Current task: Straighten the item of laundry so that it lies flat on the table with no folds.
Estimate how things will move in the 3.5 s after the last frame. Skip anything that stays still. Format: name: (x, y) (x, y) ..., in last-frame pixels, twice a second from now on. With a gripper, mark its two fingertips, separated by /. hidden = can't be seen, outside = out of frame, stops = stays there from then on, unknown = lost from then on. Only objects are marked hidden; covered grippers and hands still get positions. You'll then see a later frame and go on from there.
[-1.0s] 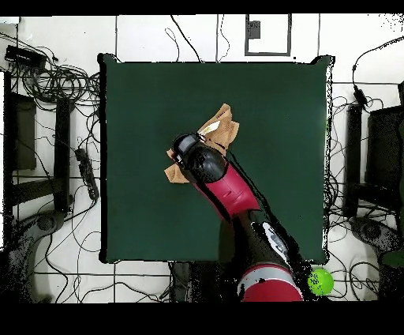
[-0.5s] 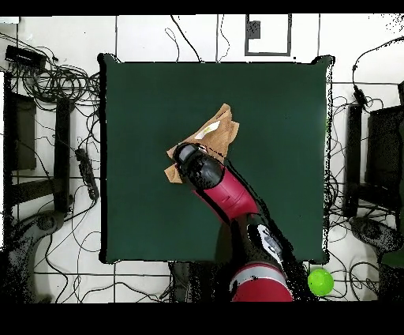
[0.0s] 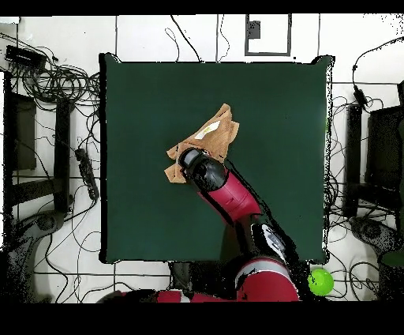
tan towel with white label: (203, 149) (204, 148) (204, 148) (204, 147) (203, 148) (201, 151) (200, 157) (200, 158)
gripper: (203, 161)/(194, 169) (206, 160)/(198, 168) (206, 160)/(198, 167) (202, 162)/(202, 162) (202, 162)/(202, 162) (192, 177)/(192, 177) (195, 182)/(195, 182) (205, 189)/(205, 189)

